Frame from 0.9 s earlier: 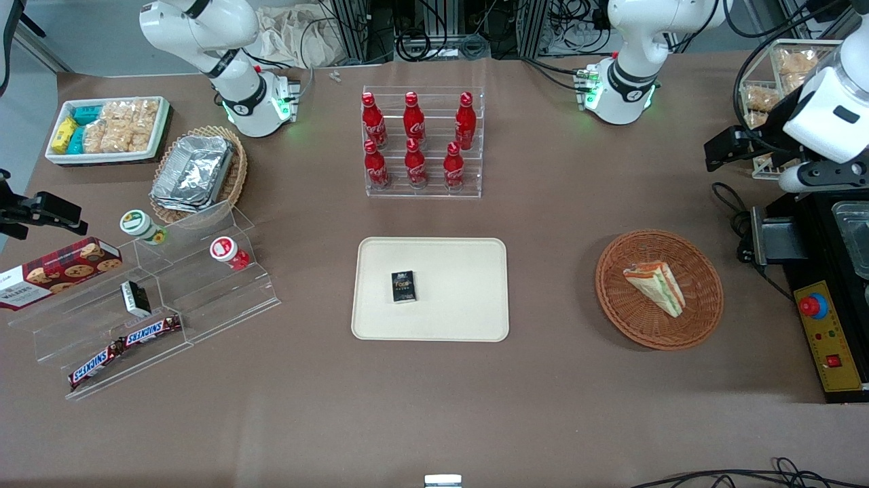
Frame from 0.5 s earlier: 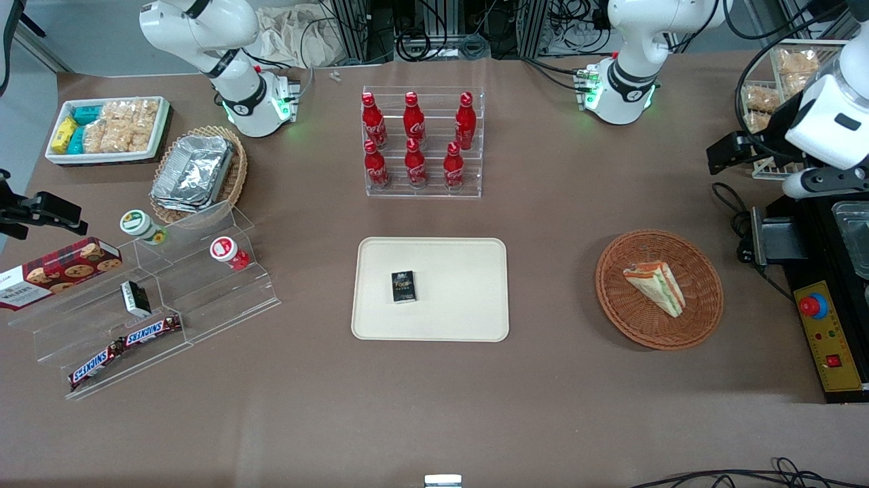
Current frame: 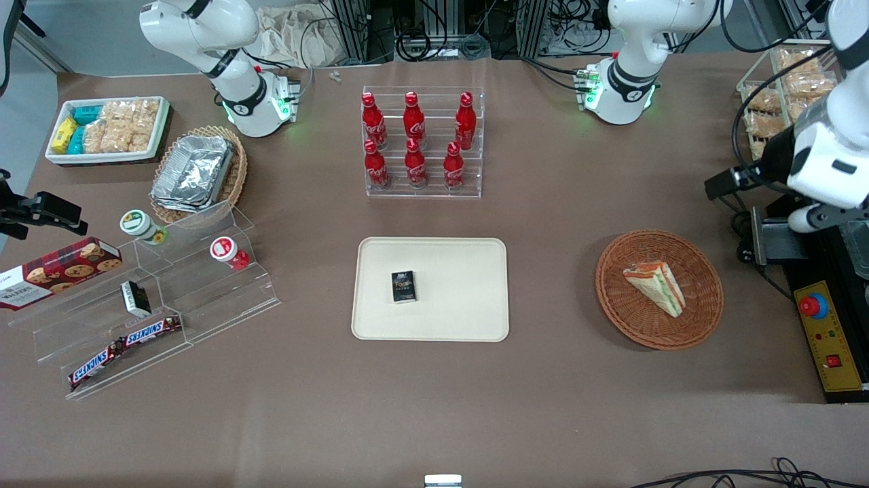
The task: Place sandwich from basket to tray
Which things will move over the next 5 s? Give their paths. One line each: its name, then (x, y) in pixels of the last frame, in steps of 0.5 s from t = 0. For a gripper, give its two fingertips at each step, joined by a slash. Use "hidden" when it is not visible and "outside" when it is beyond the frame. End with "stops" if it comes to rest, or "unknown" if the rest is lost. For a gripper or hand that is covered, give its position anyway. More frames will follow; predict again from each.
wrapped triangular sandwich: (657, 286) (657, 286) (657, 286) (657, 286) (657, 286) (658, 286) (673, 277) (651, 265) (578, 263) (530, 273) (499, 287)
gripper: (714, 202)/(766, 186) (686, 248)/(726, 225) (662, 284)/(693, 257) (648, 293)/(674, 267) (644, 300)/(666, 273) (648, 298)/(661, 281) (667, 284)/(672, 277) (661, 262)/(666, 257) (569, 252)/(576, 250) (509, 271)/(515, 270) (491, 281)/(497, 281)

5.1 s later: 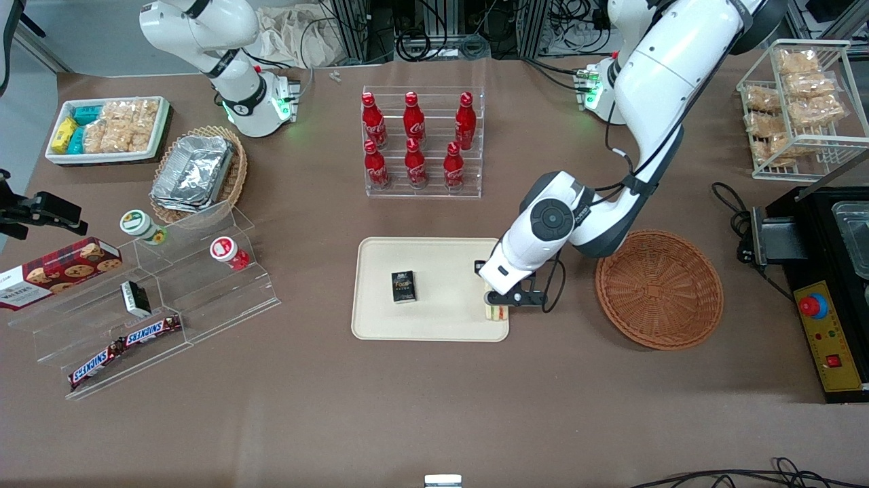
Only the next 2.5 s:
gripper: (491, 282)/(497, 282) (487, 283)/(500, 283) (488, 287)/(526, 287) (546, 264)/(589, 261) (641, 223)/(690, 221) (704, 177)/(756, 171)

